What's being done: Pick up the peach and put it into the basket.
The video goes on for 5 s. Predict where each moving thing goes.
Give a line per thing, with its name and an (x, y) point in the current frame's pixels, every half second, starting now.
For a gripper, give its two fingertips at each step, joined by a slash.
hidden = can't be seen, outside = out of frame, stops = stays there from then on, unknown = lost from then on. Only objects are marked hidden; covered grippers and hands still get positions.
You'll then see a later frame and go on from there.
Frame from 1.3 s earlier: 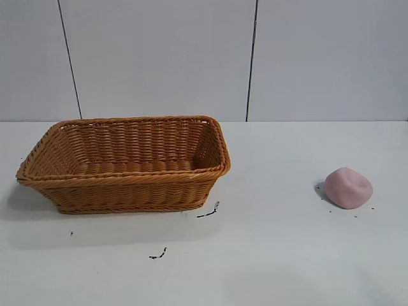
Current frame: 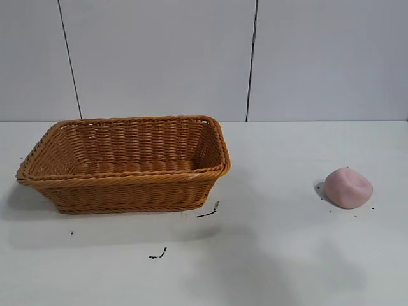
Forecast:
pink peach: (348, 188) (348, 188) (348, 188) (348, 188) (349, 188) (353, 162) (354, 117) (300, 71) (198, 84) (152, 143) (146, 168)
black robot gripper: outside outside (323, 149)/(384, 149) (317, 189)/(373, 187) (324, 193)/(372, 189) (338, 169)/(370, 163) (347, 124)/(364, 116) (293, 78)/(308, 72) (193, 92)/(205, 85) (142, 147)/(167, 136) (139, 143)/(189, 130)

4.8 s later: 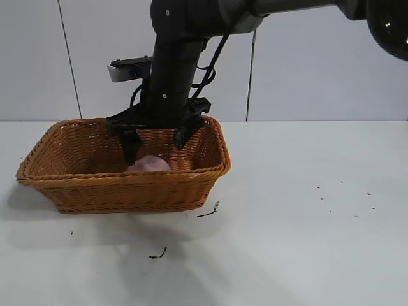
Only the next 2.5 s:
black robot gripper: (130, 165)/(179, 149) (152, 111)/(205, 101) (237, 92)/(288, 89) (296, 94)/(350, 95) (324, 71)/(385, 74) outside

